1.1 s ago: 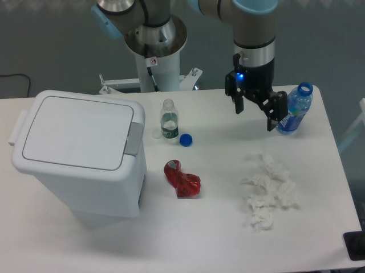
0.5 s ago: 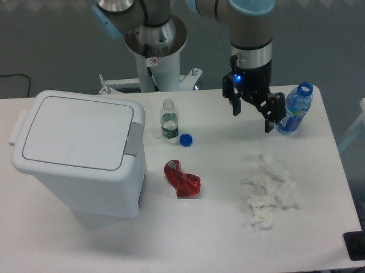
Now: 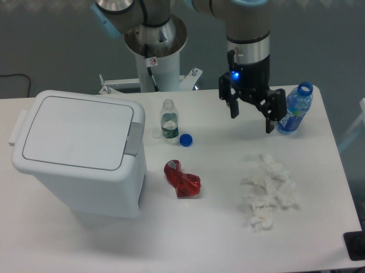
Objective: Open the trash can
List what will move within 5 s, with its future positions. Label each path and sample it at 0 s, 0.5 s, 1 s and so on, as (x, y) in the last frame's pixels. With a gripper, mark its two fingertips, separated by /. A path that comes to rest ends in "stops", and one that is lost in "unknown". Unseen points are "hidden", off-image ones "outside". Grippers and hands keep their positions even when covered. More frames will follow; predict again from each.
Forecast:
white trash can lid: (78, 133) (78, 133) (78, 133) (78, 133) (78, 133) (78, 133) (78, 133) (78, 133) (78, 133) (74, 130) (41, 107)
gripper: (271, 129)/(239, 115) (261, 132)/(223, 123) (238, 136)/(196, 132) (220, 137)/(176, 137) (196, 142)/(153, 141) (187, 143)/(145, 141) (186, 144)/(144, 142) (182, 145)/(140, 142) stops

